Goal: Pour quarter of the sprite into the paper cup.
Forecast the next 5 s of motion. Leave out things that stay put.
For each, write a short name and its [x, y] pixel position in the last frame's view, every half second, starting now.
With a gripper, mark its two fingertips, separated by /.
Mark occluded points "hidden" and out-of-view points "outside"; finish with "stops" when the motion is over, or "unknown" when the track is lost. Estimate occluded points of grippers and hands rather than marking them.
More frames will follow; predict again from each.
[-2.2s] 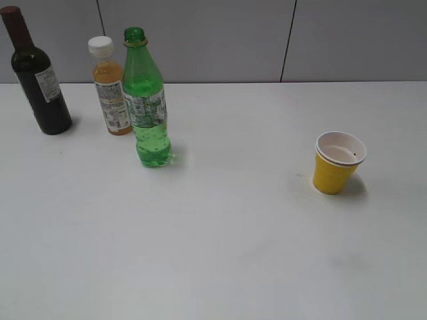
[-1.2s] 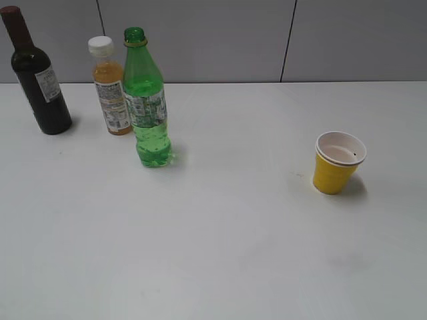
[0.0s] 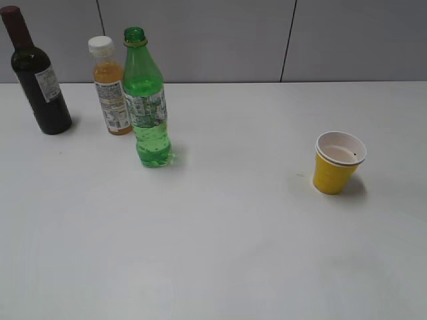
robot's right gripper: outside outside [388, 140]/outside [369, 157]/[409, 148] [353, 174]/[393, 164] [342, 201]/[381, 191] [334, 200]/[371, 190] [322, 194]/[356, 184] [313, 186]/[346, 177] [306, 177]/[337, 168] [307, 176]/[329, 169]

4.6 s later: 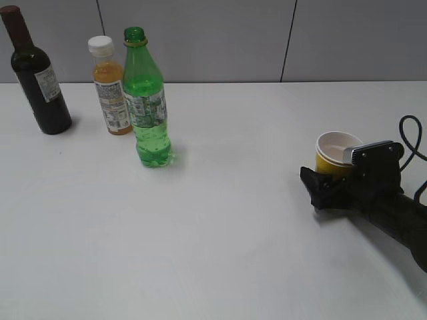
yellow paper cup: [338, 163] [337, 162] [318, 154] [259, 150] [212, 161] [202, 172] [191, 182] [185, 188] stops
robot's right gripper: [303, 176]/[333, 168] [307, 176]/[328, 169] [292, 168]/[311, 157] [224, 173]/[233, 150] [169, 201]/[174, 176] [164, 214]/[169, 191] [164, 221]/[172, 188] [196, 214]/[203, 181] [240, 184]/[252, 154] [293, 112]/[323, 94] [359, 58]/[398, 46]

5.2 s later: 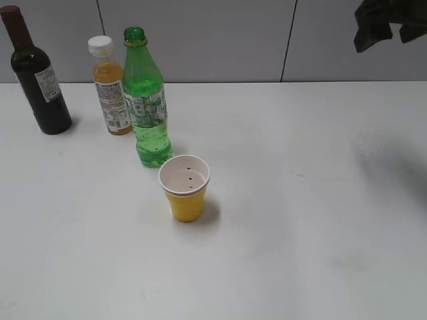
robot's right gripper: [368, 44]/[407, 35] [406, 73]/outside outside outside outside outside outside stops

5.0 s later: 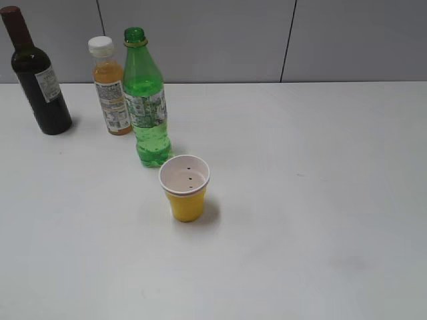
robot's left gripper: outside outside outside [15, 55]/[60, 69] [72, 84]/[110, 103] [92, 110]/[126, 125] [112, 104]/[143, 120] [126, 106]/[155, 121] [144, 102]/[172, 116] [149, 99]/[178, 112] [155, 103]/[178, 113]

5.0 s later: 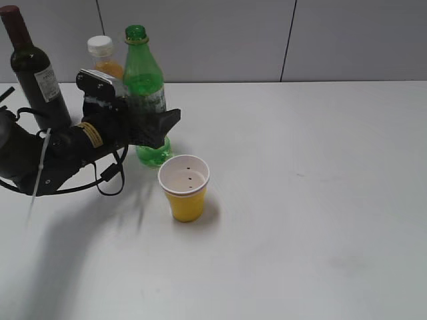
green Sprite bottle: [146, 99] [141, 101] [122, 108] [99, 116] [76, 124] [81, 129] [86, 133] [88, 137] [87, 143] [83, 146] [79, 146]
robot's left gripper: [155, 103]/[178, 113] [156, 103]/[175, 112] [104, 87]/[129, 92] [73, 100]/[102, 103] [65, 131]/[97, 135] [69, 132]/[101, 143] [69, 130]/[98, 148] [71, 128]/[96, 150] [71, 127]/[92, 152] [68, 127]/[87, 152] [63, 125]/[81, 151]

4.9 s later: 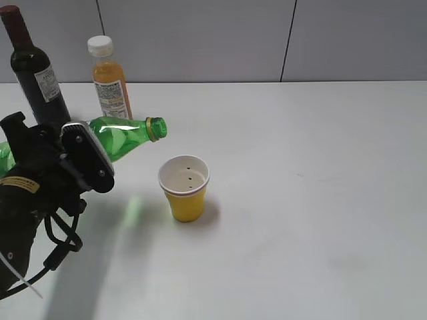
green Sprite bottle: [79, 146] [78, 147] [78, 148] [77, 149] [82, 140] [88, 130] [93, 119] [98, 104] [119, 92] [137, 90] [149, 91]
robot's left gripper: [63, 125]/[81, 151] [66, 124]/[80, 152] [67, 124]/[78, 152] [69, 124]/[78, 152] [69, 123]/[80, 151] [85, 121]/[106, 146] [90, 119]/[118, 134] [102, 106]/[127, 115] [134, 94]/[155, 103] [149, 102]/[168, 109] [163, 91]/[182, 98]

